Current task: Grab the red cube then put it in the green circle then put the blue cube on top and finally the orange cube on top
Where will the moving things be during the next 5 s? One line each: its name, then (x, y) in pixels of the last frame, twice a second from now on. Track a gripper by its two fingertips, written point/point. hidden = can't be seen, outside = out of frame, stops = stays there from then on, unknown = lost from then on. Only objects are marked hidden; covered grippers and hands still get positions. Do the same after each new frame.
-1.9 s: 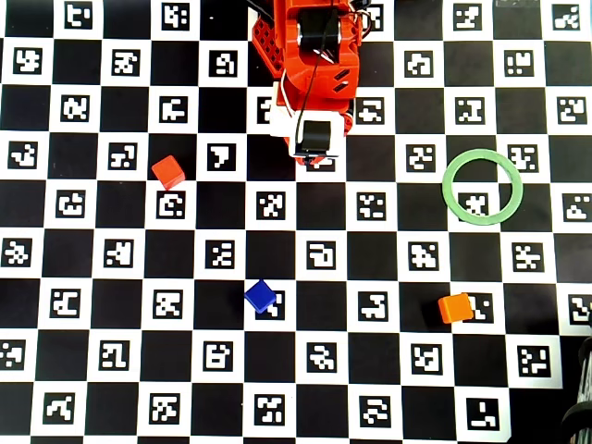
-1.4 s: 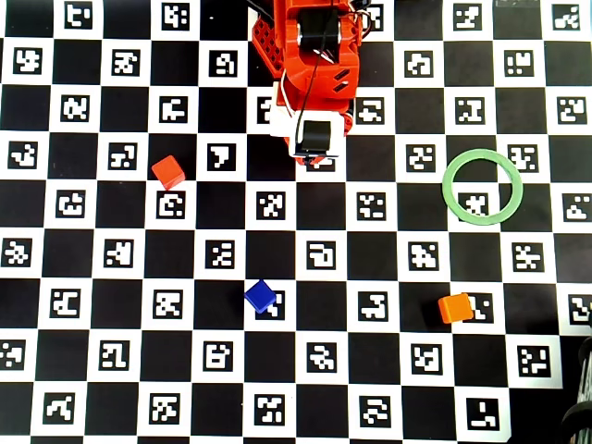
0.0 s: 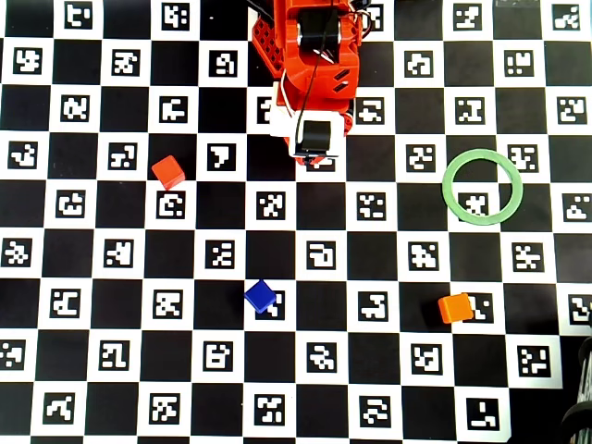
red robot gripper: (306, 163)/(313, 164) (306, 163)/(312, 164) (307, 166)/(313, 167) (301, 148)/(306, 152) (249, 140)/(252, 152) (182, 147)/(181, 171) (162, 139)/(161, 183) (162, 150)/(165, 201) (161, 157)/(165, 210) (160, 160)/(170, 214) (160, 160)/(178, 213)

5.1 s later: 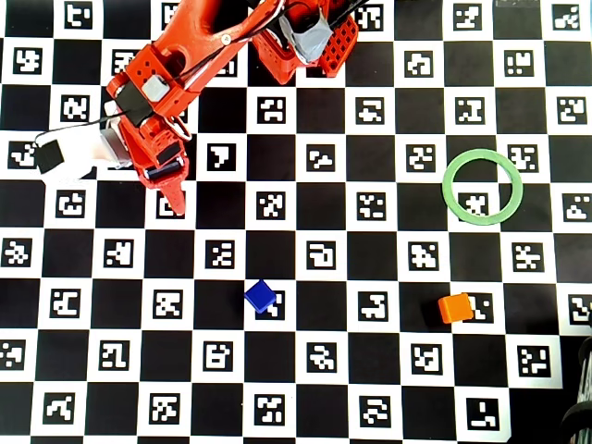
red cube: hidden hidden hidden hidden hidden hidden hidden hidden (475, 193) (502, 189) (497, 192)
red robot gripper: (160, 160)/(180, 213) (161, 161)/(185, 212) (162, 162)/(186, 215) (163, 162)/(182, 203) (164, 164)/(176, 190) (183, 171)/(190, 199) (266, 193)/(269, 221) (392, 202)/(395, 231) (476, 180)/(480, 209) (504, 176)/(507, 206) (499, 179)/(502, 209)

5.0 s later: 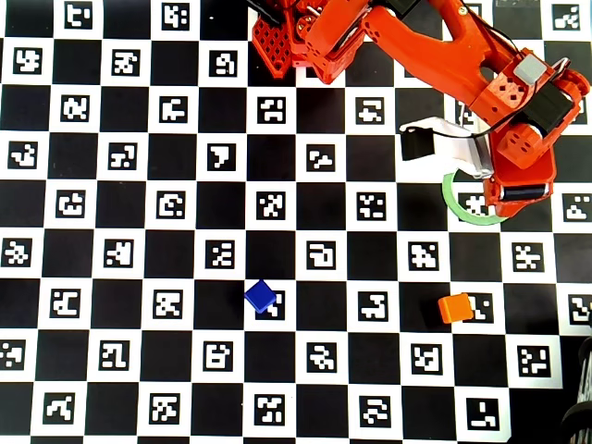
red cube: (498, 192) (492, 188) (490, 186) (490, 186) (488, 186) (487, 186) (483, 185) (483, 184) stops
red robot gripper: (500, 179)/(502, 209) (493, 175)/(496, 204) (491, 173)/(494, 203) (491, 173)/(494, 203) (489, 173)/(492, 203) (487, 173)/(490, 203) (485, 172)/(487, 203) (485, 171)/(487, 205) (489, 168)/(490, 212) (497, 168)/(501, 218) (496, 170)/(502, 223)

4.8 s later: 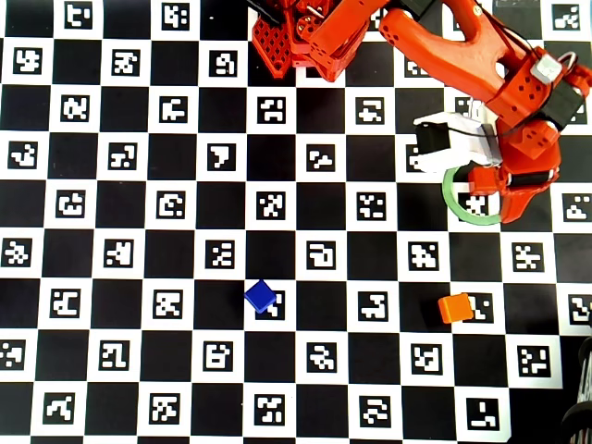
red robot gripper: (502, 168)/(507, 221) (487, 172)/(496, 226) (401, 212)/(407, 263) (335, 255)/(338, 307) (292, 280)/(293, 337) (273, 285)/(276, 346) (264, 283)/(269, 344) (259, 283)/(265, 345) (257, 285)/(271, 345) (255, 285)/(281, 343) (253, 286)/(291, 341)

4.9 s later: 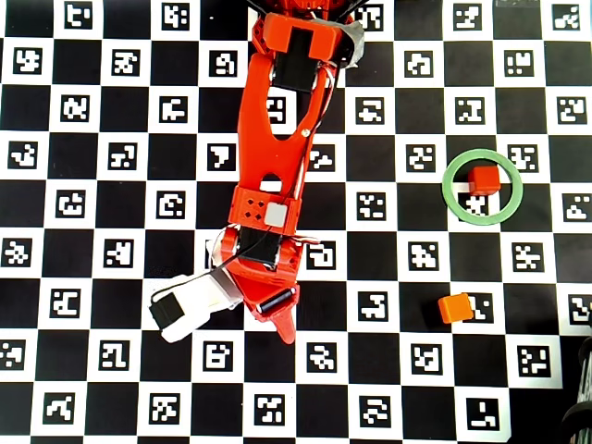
blue cube: hidden hidden hidden hidden hidden hidden hidden hidden hidden (496, 196) (511, 186)
red robot gripper: (253, 286)/(290, 341) (252, 286)/(295, 339) (252, 286)/(298, 340) (252, 286)/(287, 334) (252, 286)/(274, 317) (269, 276)/(282, 301) (324, 256)/(332, 282) (398, 233)/(401, 261) (459, 207)/(459, 237) (498, 183)/(498, 213) (513, 173)/(514, 203)

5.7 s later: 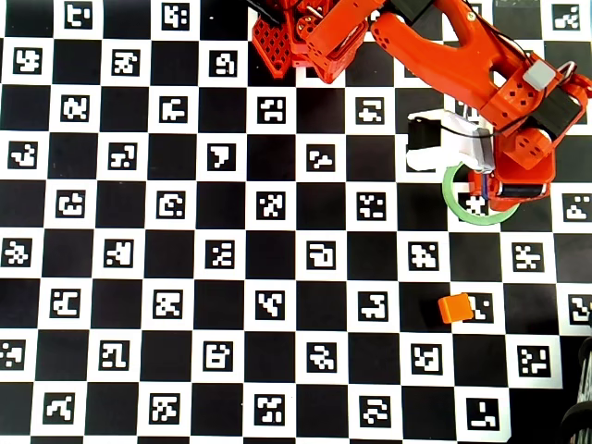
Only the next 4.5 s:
blue cube: (496, 186) (500, 180) (502, 177) (498, 176) (496, 175) (493, 173) (496, 171) (494, 172) (490, 174) (488, 173)
red robot gripper: (498, 173)/(499, 203) (502, 167)/(503, 197) (503, 164)/(505, 193) (499, 163)/(502, 193) (497, 162)/(500, 191) (494, 160)/(497, 190) (497, 159)/(500, 189) (495, 160)/(498, 190) (491, 161)/(495, 192) (494, 154)/(498, 197)

